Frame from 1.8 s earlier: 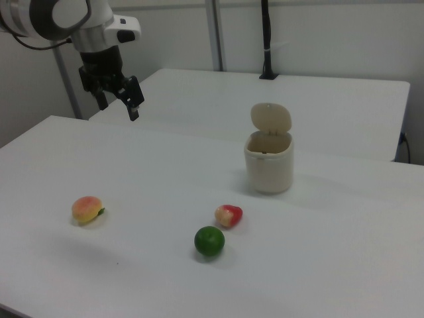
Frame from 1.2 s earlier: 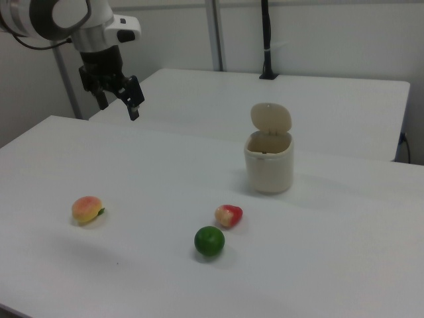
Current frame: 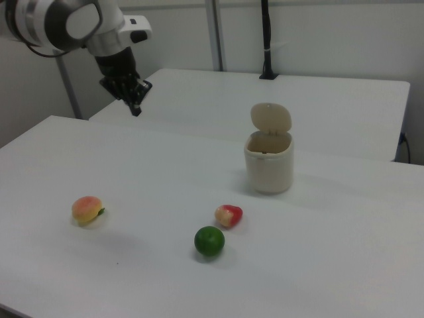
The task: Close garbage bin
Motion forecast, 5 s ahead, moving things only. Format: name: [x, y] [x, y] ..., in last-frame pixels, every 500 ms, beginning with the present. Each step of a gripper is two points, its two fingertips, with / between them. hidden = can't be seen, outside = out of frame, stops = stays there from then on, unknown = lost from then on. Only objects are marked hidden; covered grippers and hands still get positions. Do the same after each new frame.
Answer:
small cream garbage bin with hinged lid: [270, 150] [270, 150] [270, 150] [270, 150] [270, 150] [270, 150] [270, 151] [269, 153] [269, 156] [269, 160] [268, 162]
gripper: [138, 114]/[137, 114] [176, 100]/[176, 100] [219, 79]/[218, 79] [242, 78]/[242, 78] [257, 90]/[257, 90] [270, 96]/[270, 96] [271, 94]/[271, 94] [272, 101]/[272, 101] [273, 110]/[273, 110] [276, 124]/[276, 124] [275, 132]/[275, 131]

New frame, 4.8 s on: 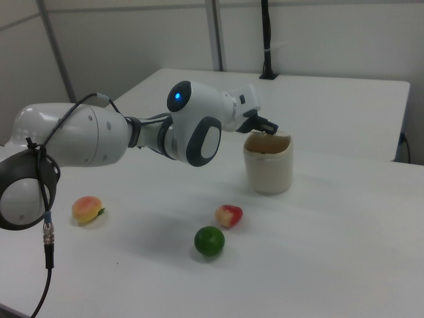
gripper: [275, 129]/[275, 129] [274, 138]/[273, 138] [271, 141]/[271, 141] [271, 142]/[271, 142] [270, 143]/[270, 143] [270, 141]/[269, 141] [265, 127]/[265, 126] [240, 132]/[227, 127] [200, 131]/[177, 121] [140, 123]/[115, 113] [115, 120]/[88, 110]

